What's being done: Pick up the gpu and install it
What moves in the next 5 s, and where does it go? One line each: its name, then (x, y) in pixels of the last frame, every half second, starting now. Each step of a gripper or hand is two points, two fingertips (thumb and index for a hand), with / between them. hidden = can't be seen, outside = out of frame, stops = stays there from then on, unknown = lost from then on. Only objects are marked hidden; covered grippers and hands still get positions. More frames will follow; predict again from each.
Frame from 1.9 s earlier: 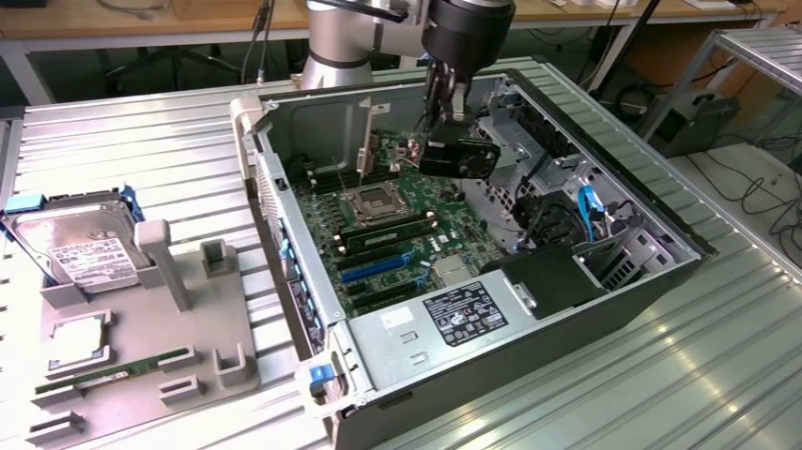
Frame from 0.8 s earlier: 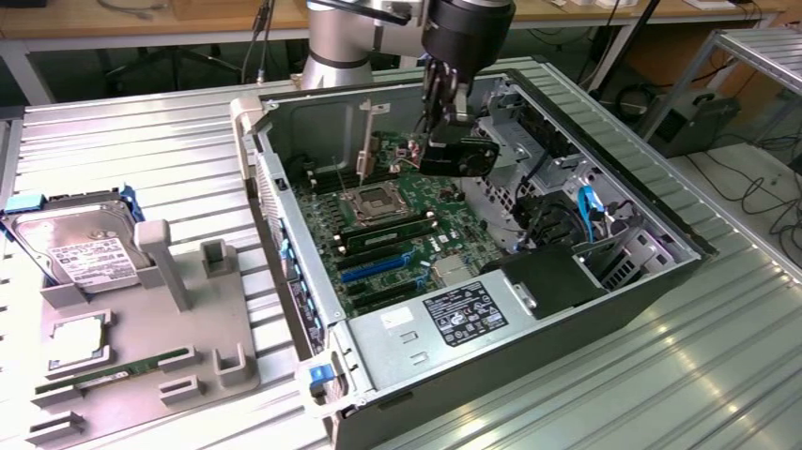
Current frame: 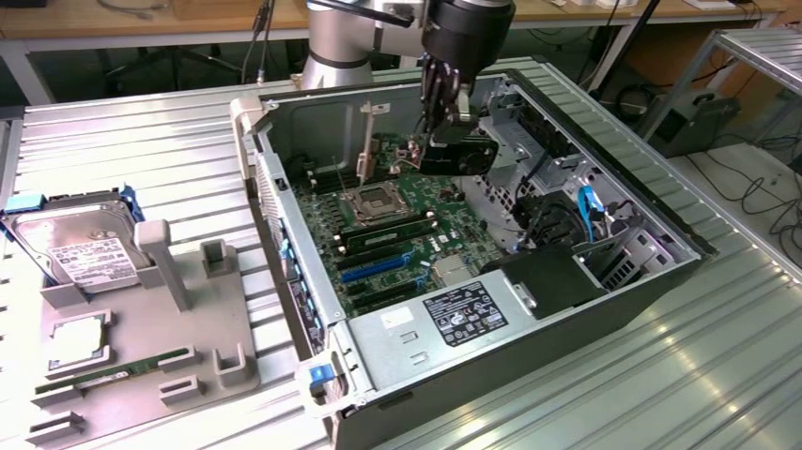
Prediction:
graphics card with black fan: (430, 155) (429, 156) (429, 156) (429, 157) (428, 158) (428, 159) (428, 161) (427, 162) (419, 178) (409, 198) (399, 217)
gripper: (427, 146)/(430, 155) (427, 146)/(430, 155) (427, 146)/(431, 155) (427, 146)/(431, 156) (426, 146)/(431, 156) (426, 146)/(431, 156) (426, 146)/(432, 156) (426, 148)/(432, 157) (428, 152)/(434, 161) (430, 169)/(437, 179) (406, 197)/(412, 207)

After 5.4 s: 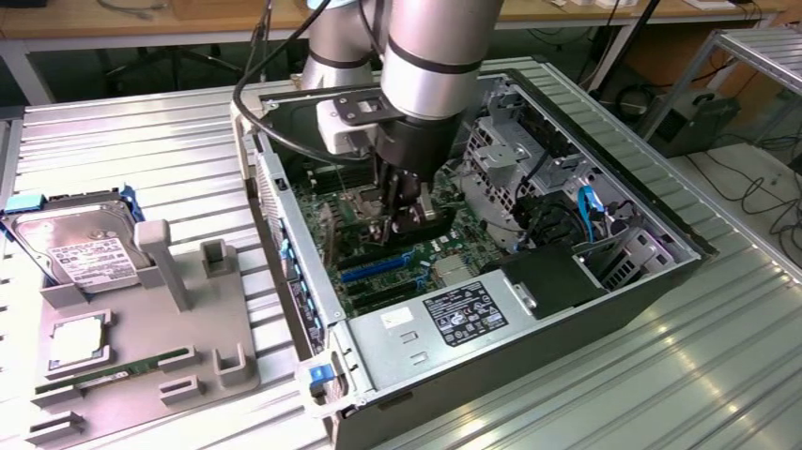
graphics card with black fan: (391, 233) (386, 238) (381, 244) (379, 246) (377, 248) stops
human hand: outside outside outside outside outside outside (791, 373)/(800, 357) (792, 373)/(800, 357) (789, 362)/(799, 337) (784, 352)/(796, 318) (778, 343)/(792, 307)
gripper: (388, 223)/(394, 234) (384, 227)/(390, 238) (379, 232)/(384, 243) (375, 236)/(380, 247) (374, 239)/(379, 250) (371, 241)/(376, 252) stops

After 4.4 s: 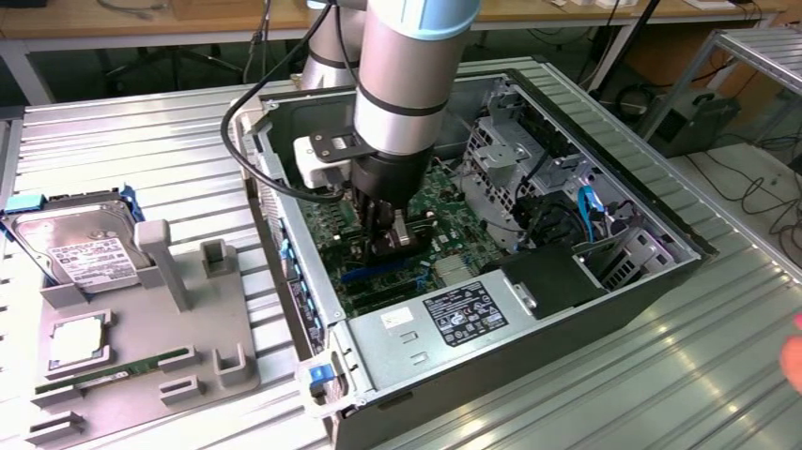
human hand: (786, 354)/(797, 320) (778, 346)/(793, 309) (771, 337)/(792, 304) (775, 333)/(796, 299) (780, 330)/(799, 300) (782, 331)/(800, 310) outside outside outside outside outside

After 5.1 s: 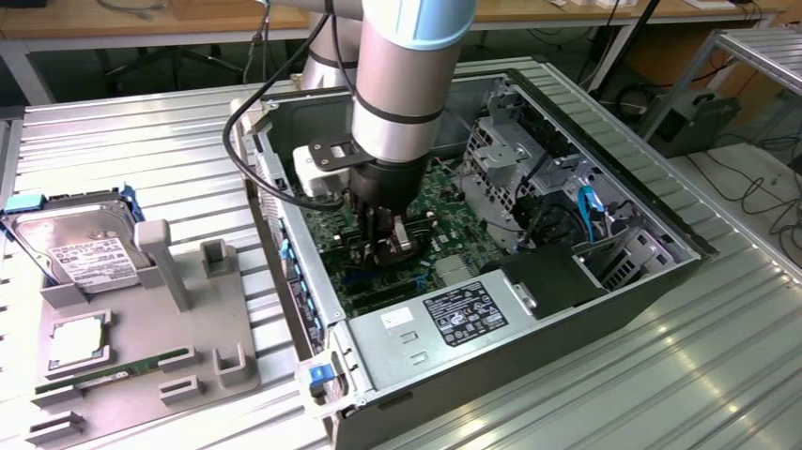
gripper: (366, 245)/(375, 264) (366, 243)/(376, 262) (367, 234)/(376, 253) (367, 226)/(377, 245) (376, 225)/(384, 240) (392, 229)/(392, 230) (397, 228)/(397, 228) (397, 228)/(397, 228) (395, 228)/(395, 229) (383, 232)/(383, 232) (375, 235)/(376, 235)

